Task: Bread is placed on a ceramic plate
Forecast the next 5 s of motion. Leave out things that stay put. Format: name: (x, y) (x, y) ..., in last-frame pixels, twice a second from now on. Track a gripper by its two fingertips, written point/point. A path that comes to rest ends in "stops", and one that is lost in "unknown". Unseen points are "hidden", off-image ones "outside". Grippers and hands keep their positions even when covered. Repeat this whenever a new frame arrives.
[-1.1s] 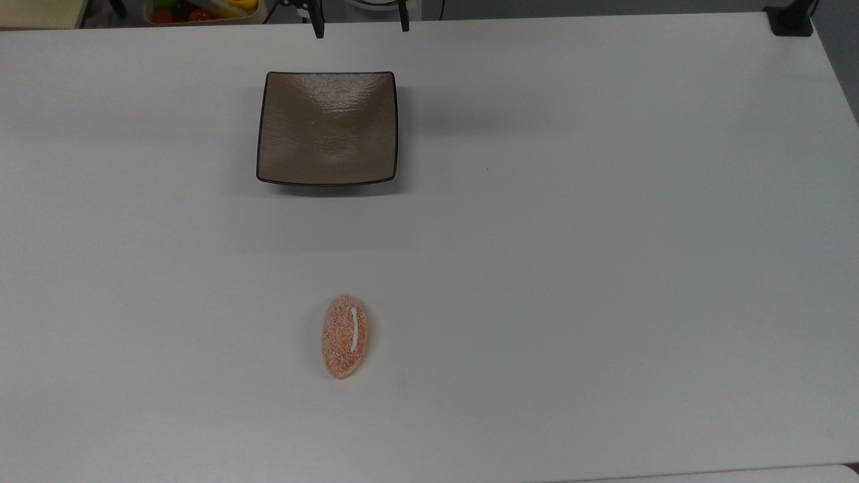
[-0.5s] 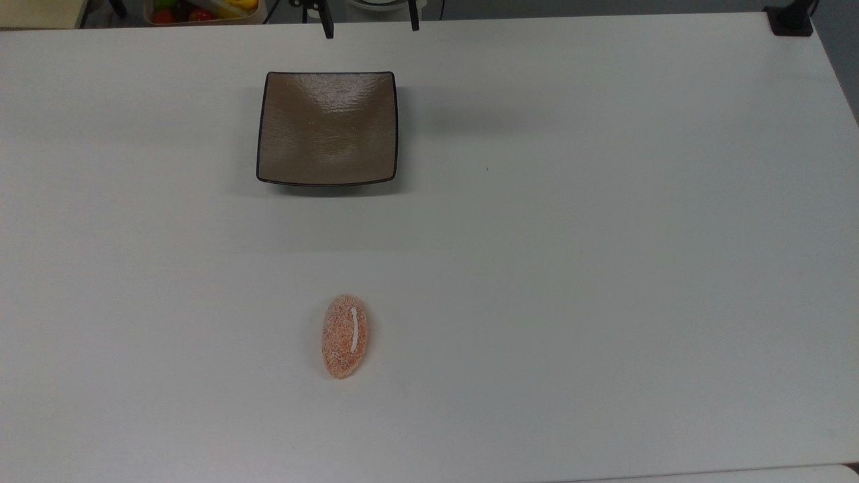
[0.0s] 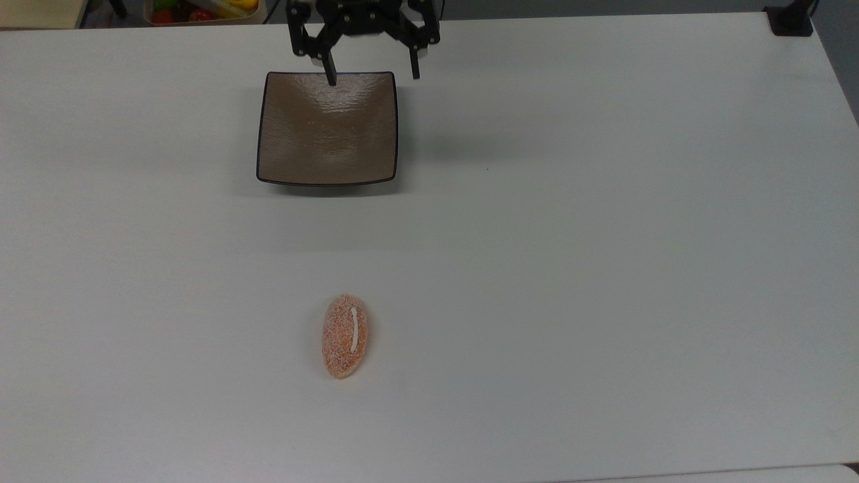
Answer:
oval bread roll: (345, 335) (345, 335) (345, 335) (345, 335) (345, 335) (345, 335) (345, 335) (348, 336) (342, 325) (328, 267) (327, 173)
gripper: (336, 79)/(411, 73) (319, 139)/(396, 137) (314, 209)/(388, 211) (314, 269)/(385, 274) (306, 313)/(372, 320) (303, 334)/(366, 339) (309, 337)/(371, 344) (330, 344)/(368, 348) (332, 346)/(358, 349) (315, 281)/(344, 286) (313, 165)/(342, 171)

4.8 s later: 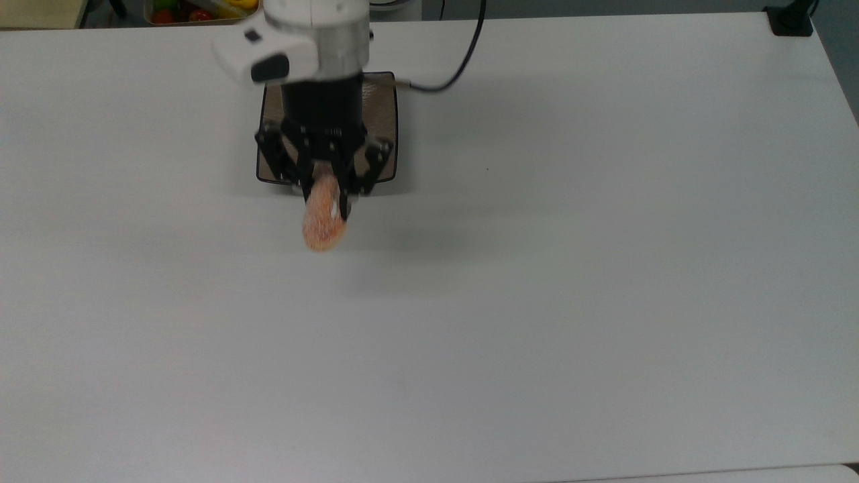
oval bread roll: (325, 205) (330, 114) (355, 74) (361, 103) (360, 127) (346, 140) stops
gripper: (313, 215)/(342, 220) (318, 115)/(347, 119) (348, 81)/(367, 83) (355, 107)/(371, 108) (352, 131)/(369, 131) (336, 145)/(354, 146) (313, 138)/(367, 141) (307, 98)/(370, 102) (320, 35)/(393, 36) (327, 8)/(403, 7) (325, 18)/(401, 15)

